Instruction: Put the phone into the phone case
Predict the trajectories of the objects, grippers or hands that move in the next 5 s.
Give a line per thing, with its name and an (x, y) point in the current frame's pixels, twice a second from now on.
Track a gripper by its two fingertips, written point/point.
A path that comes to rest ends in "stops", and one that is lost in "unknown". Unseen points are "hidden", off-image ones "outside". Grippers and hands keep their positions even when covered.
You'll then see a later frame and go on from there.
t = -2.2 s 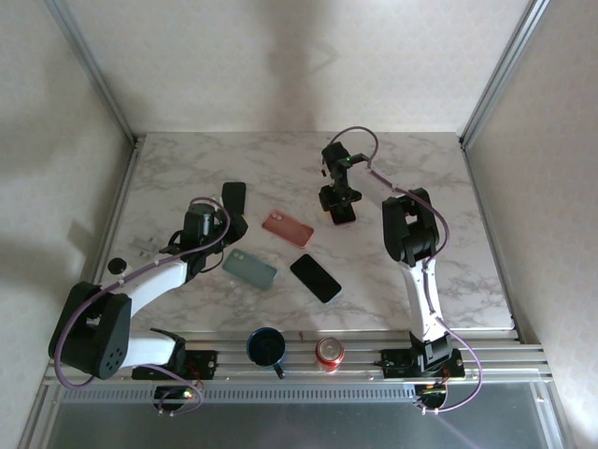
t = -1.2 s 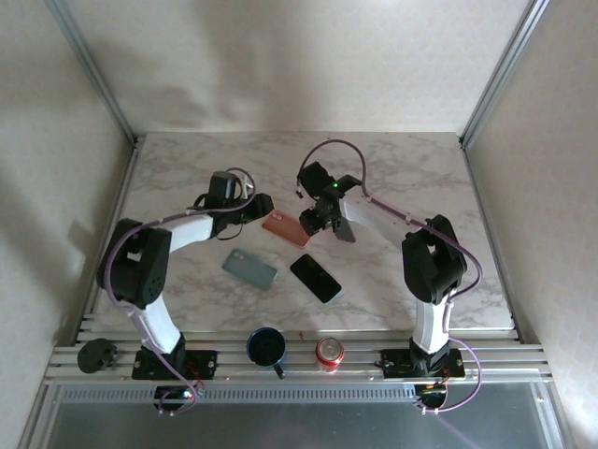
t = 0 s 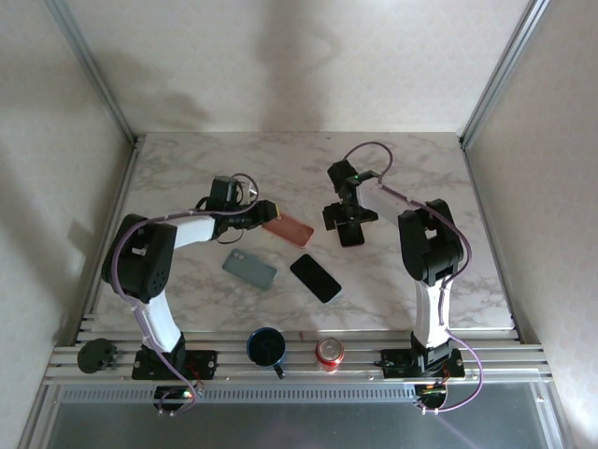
black smartphone: (348, 225) (348, 225) (347, 228) (347, 230) (341, 234) (333, 239) (330, 240) (330, 240) (331, 241) (329, 240) (331, 215)
robot's left gripper: (271, 216)/(278, 213) (271, 215)/(277, 211) (271, 212)/(278, 208) (274, 205)/(280, 202) (287, 202)/(293, 199) (302, 213)/(308, 210) (313, 222)/(318, 219) (316, 226)/(321, 224) (322, 227)/(324, 227) (322, 228)/(323, 228) (314, 205)/(314, 205)
robot's right gripper: (334, 226)/(364, 219) (337, 229)/(360, 224) (337, 229)/(358, 225) (338, 230)/(357, 226) (328, 234)/(346, 226) (322, 242)/(339, 233) (321, 245)/(337, 235) (321, 245)/(338, 235) (322, 245)/(338, 235) (321, 238)/(343, 228) (341, 240)/(361, 247)

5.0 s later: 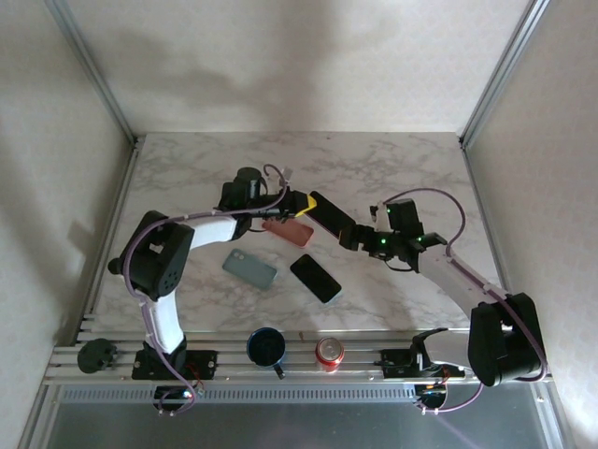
black smartphone: (331, 215) (331, 215) (332, 212) (332, 210) (333, 212) (329, 224) (308, 227) (295, 223) stops
robot's left gripper: (314, 205)/(315, 205) (311, 206)/(311, 205) (312, 204)/(313, 203) (313, 205)/(313, 204) (313, 207)/(314, 203) (298, 196)/(299, 191) (259, 191)/(264, 188) (258, 208)/(264, 205) (264, 210)/(270, 208) (264, 212)/(270, 210) (267, 217)/(273, 214)
robot's right gripper: (341, 240)/(361, 247) (334, 225)/(343, 231) (333, 220)/(339, 226) (335, 219)/(339, 222) (339, 217)/(340, 218) (339, 227)/(341, 228) (310, 231)/(312, 232) (295, 227)/(296, 228) (293, 223)/(295, 224) (297, 231)/(298, 232) (295, 228)/(296, 230)

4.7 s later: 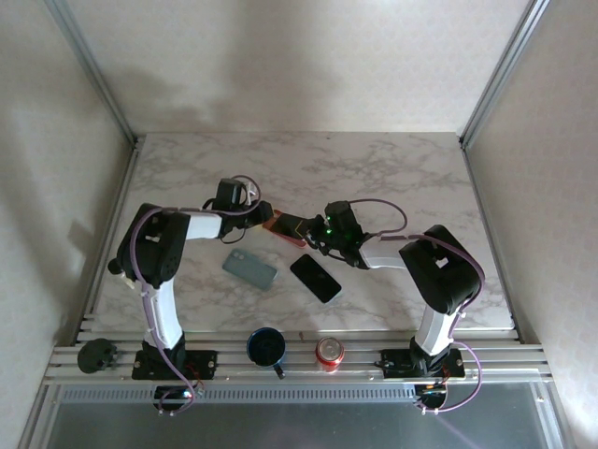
robot's right gripper: (298, 231)/(299, 232) (291, 226)/(292, 228) (290, 225)/(291, 227) (289, 224)/(291, 225) (291, 227)/(298, 233) (287, 221)/(304, 234) (287, 219)/(309, 234) (288, 220)/(312, 235) (310, 236)/(311, 237) stops

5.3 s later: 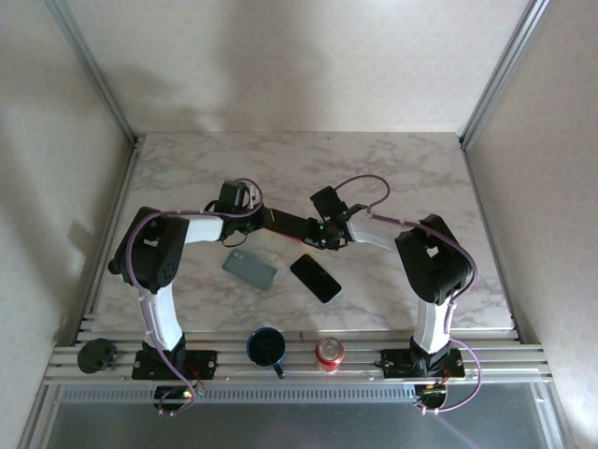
robot's right gripper: (308, 243)/(308, 243) (306, 240)/(306, 240) (304, 238)/(304, 238) (303, 239)/(303, 239) (301, 242)/(301, 242) (301, 243)/(301, 243) (296, 243)/(296, 243) (288, 239)/(288, 239) (302, 239)/(302, 239) (316, 244)/(316, 245) (317, 242)/(318, 242)

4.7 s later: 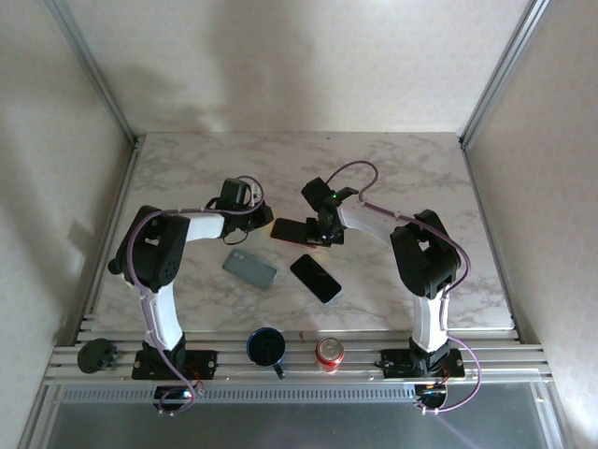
robot's right gripper: (317, 244)/(318, 244) (317, 242)/(318, 242) (317, 246)/(318, 246) (317, 247)/(318, 247) (318, 251)/(318, 251) (318, 252)/(318, 252) (315, 248)/(315, 248) (320, 229)/(320, 229) (323, 227)/(323, 227) (326, 231)/(326, 231) (326, 231)/(326, 231)

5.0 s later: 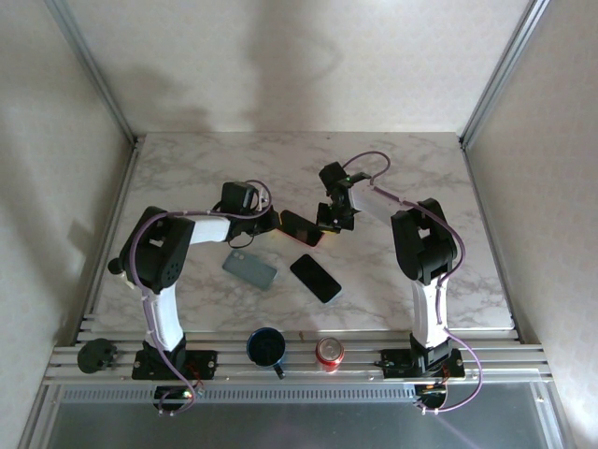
black smartphone: (300, 228) (300, 228) (300, 228) (300, 228) (300, 228) (300, 228) (300, 228) (300, 228) (299, 228) (290, 223) (278, 217)
pink phone case: (300, 229) (300, 229) (300, 229) (300, 229) (300, 229) (300, 229) (300, 229) (300, 229) (299, 229) (290, 224) (278, 218)
robot's left gripper: (279, 222)/(279, 222) (279, 222)/(279, 222) (279, 222)/(279, 222) (279, 222)/(279, 222) (279, 222)/(279, 222) (279, 222)/(279, 222) (280, 222)/(280, 222) (280, 222)/(280, 222) (280, 221)/(280, 221) (282, 213)/(282, 213) (284, 196)/(284, 196)
robot's right gripper: (326, 231)/(326, 231) (326, 231)/(326, 231) (326, 231)/(326, 231) (325, 229)/(325, 229) (324, 229)/(324, 229) (324, 231)/(324, 231) (324, 233)/(324, 233) (323, 236)/(323, 236) (322, 238)/(322, 238) (315, 237)/(315, 237) (291, 236)/(291, 236)

